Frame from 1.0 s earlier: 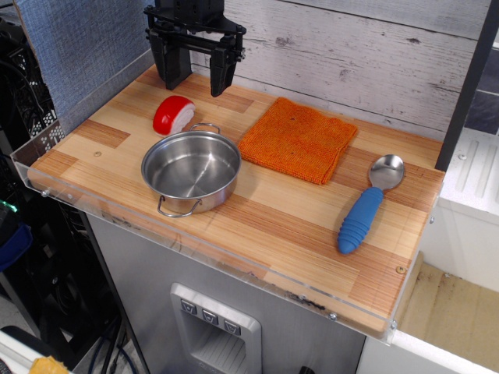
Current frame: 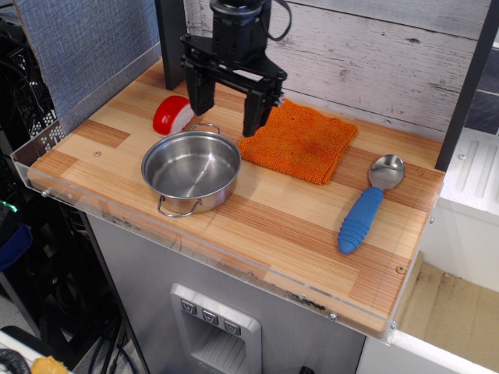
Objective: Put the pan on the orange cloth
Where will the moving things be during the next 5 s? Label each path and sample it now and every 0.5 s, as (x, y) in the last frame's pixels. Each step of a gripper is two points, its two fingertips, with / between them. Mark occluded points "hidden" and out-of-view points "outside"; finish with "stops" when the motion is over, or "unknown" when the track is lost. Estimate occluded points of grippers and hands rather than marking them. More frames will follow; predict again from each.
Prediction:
small steel pan: (191, 171) (191, 171) (191, 171) (191, 171) (187, 170) (179, 156) (159, 117) (249, 123) (287, 127) (295, 122) (295, 126)
black robot gripper: (199, 115)/(249, 136) (201, 138)/(249, 160) (189, 168)/(236, 189) (195, 188)/(231, 207) (210, 198)/(222, 206) (206, 179)/(216, 185) (190, 139)/(201, 145) (276, 145)/(286, 152) (312, 151)/(322, 158) (319, 145)/(329, 152) (317, 148)/(327, 155)

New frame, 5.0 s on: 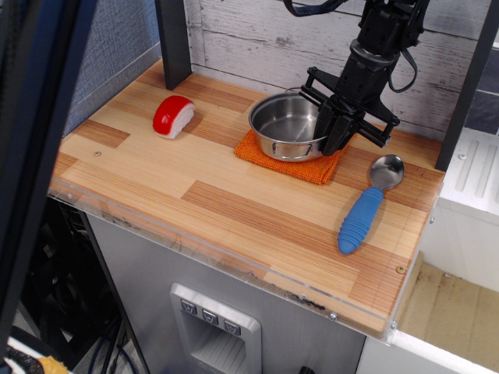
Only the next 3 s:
black robot gripper: (317, 148)/(327, 155) (307, 148)/(324, 159) (296, 131)/(338, 160) (260, 110)/(305, 135) (225, 90)/(271, 110) (203, 80)/(252, 98) (196, 79)/(245, 96)

